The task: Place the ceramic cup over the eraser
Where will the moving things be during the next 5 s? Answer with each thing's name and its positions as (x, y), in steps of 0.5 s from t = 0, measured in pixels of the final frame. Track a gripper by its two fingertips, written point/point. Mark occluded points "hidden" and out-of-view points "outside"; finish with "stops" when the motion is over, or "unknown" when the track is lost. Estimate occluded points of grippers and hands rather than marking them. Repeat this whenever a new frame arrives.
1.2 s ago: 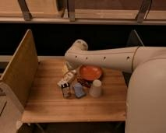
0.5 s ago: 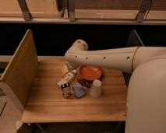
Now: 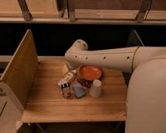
white ceramic cup: (96, 89) (96, 89) (96, 89) (96, 89) (96, 89) (96, 89) (96, 89) (96, 89) (96, 89) (94, 88) (94, 82)
robot's right gripper: (65, 73)/(79, 65) (65, 73)/(79, 65) (65, 73)/(79, 65) (81, 73)/(95, 66) (82, 73)/(97, 67) (85, 87)/(101, 83) (91, 91)/(106, 88) (87, 89)/(102, 84) (90, 91)/(100, 88) (95, 89)/(97, 88) (95, 81)/(96, 81)

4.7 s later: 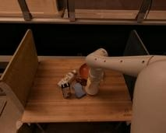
white ceramic cup: (93, 87) (94, 79) (93, 78) (85, 78) (77, 77) (73, 80) (69, 83) (66, 86) (66, 88) (67, 89) (65, 91)
robot's right gripper: (94, 86)/(95, 86) (97, 79)/(98, 78) (98, 77)/(99, 77) (86, 77)/(87, 76) (79, 78)/(80, 77) (73, 81)/(74, 80) (70, 81)/(71, 80) (69, 83)/(70, 82) (69, 85)/(70, 84) (70, 85)/(71, 85) (69, 88)/(70, 87)

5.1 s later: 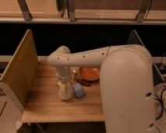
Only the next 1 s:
robot's right gripper: (68, 88)/(69, 87) (65, 88)/(66, 87) (62, 93)/(67, 84)

